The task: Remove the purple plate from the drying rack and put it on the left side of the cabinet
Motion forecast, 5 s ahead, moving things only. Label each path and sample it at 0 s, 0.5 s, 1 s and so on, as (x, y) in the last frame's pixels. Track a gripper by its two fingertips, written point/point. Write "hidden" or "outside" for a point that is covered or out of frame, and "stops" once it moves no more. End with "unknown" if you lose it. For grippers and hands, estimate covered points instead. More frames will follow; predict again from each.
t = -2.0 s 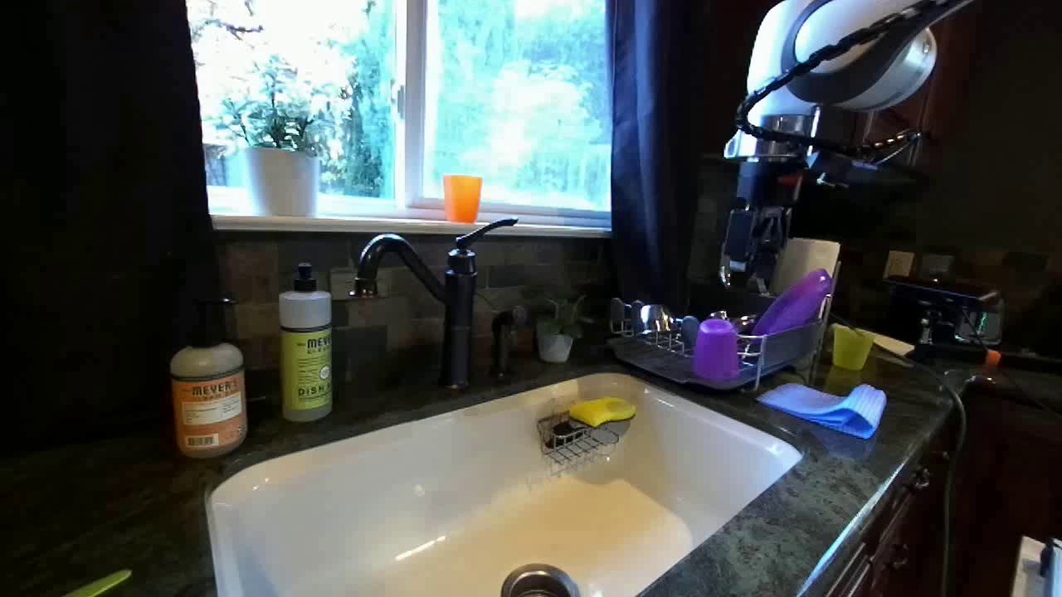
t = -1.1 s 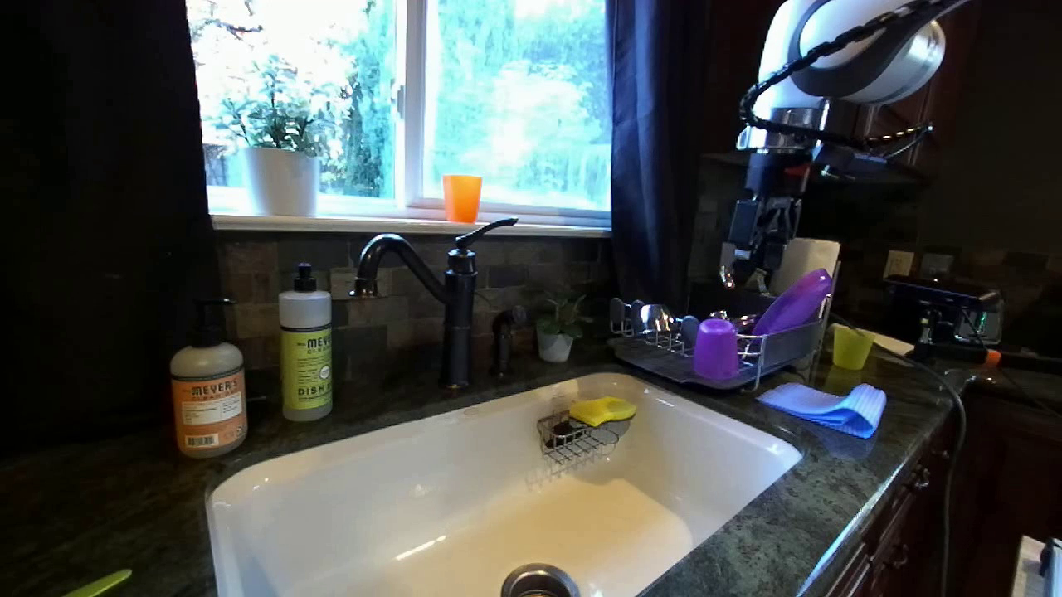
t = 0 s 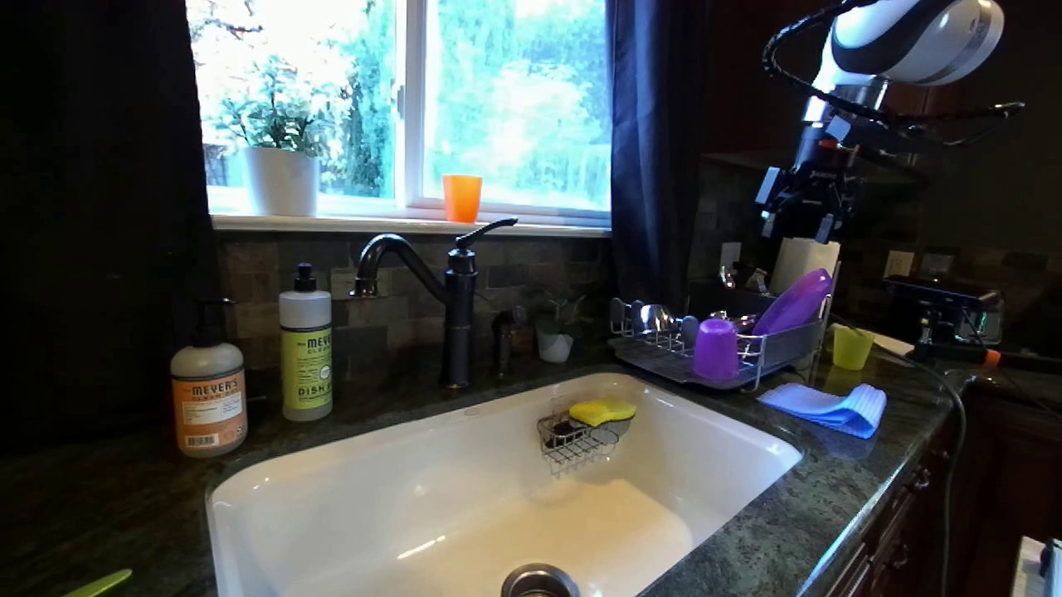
purple plate: (790, 310) (790, 310) (790, 310) (790, 310) (790, 310) (790, 310) (790, 310) (789, 309) (786, 289) (776, 255) (748, 235)
gripper: (820, 242)/(771, 238) (845, 245)/(789, 234) (861, 252)/(804, 238) (856, 264)/(800, 250) (852, 276)/(797, 263) (858, 284)/(803, 275) (865, 272)/(815, 270) (840, 286)/(803, 285) (832, 271)/(824, 271) (834, 233)/(829, 233) (826, 216)/(822, 216)

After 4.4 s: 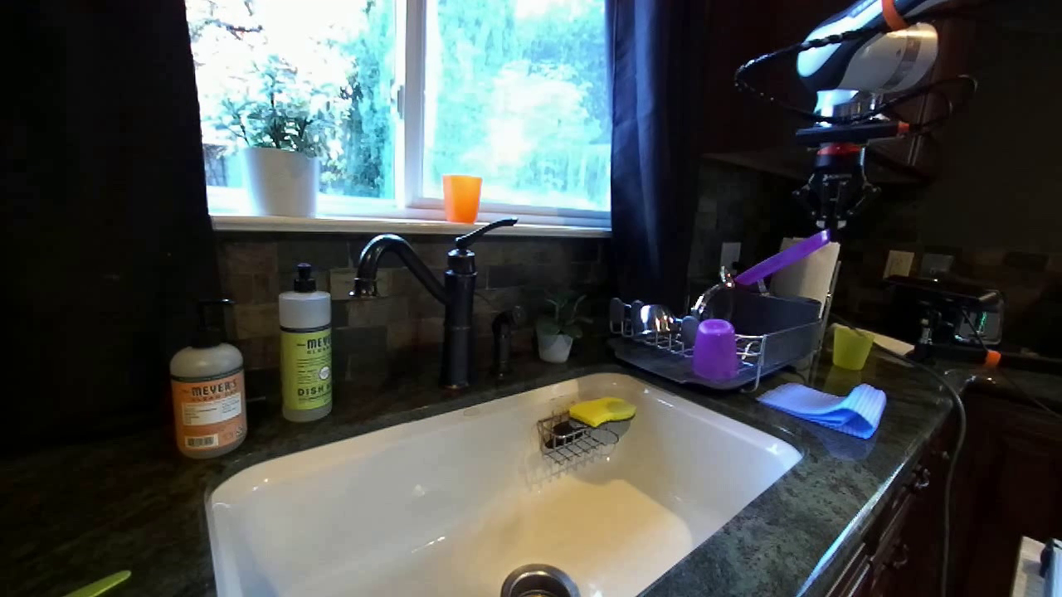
purple plate: (782, 259) (753, 239) (725, 219) (693, 199) (615, 179) (536, 159) (474, 148) (424, 167) (261, 216) (138, 256) (104, 396)
gripper: (834, 240)/(830, 240) (826, 217)/(821, 217) (788, 204)/(784, 203) (750, 201)/(747, 199) (717, 192)/(713, 191) (608, 151)/(604, 149) (541, 152)/(538, 149) (528, 158)/(525, 156) (420, 199)/(415, 196) (281, 252)/(272, 249) (285, 337)/(276, 335)

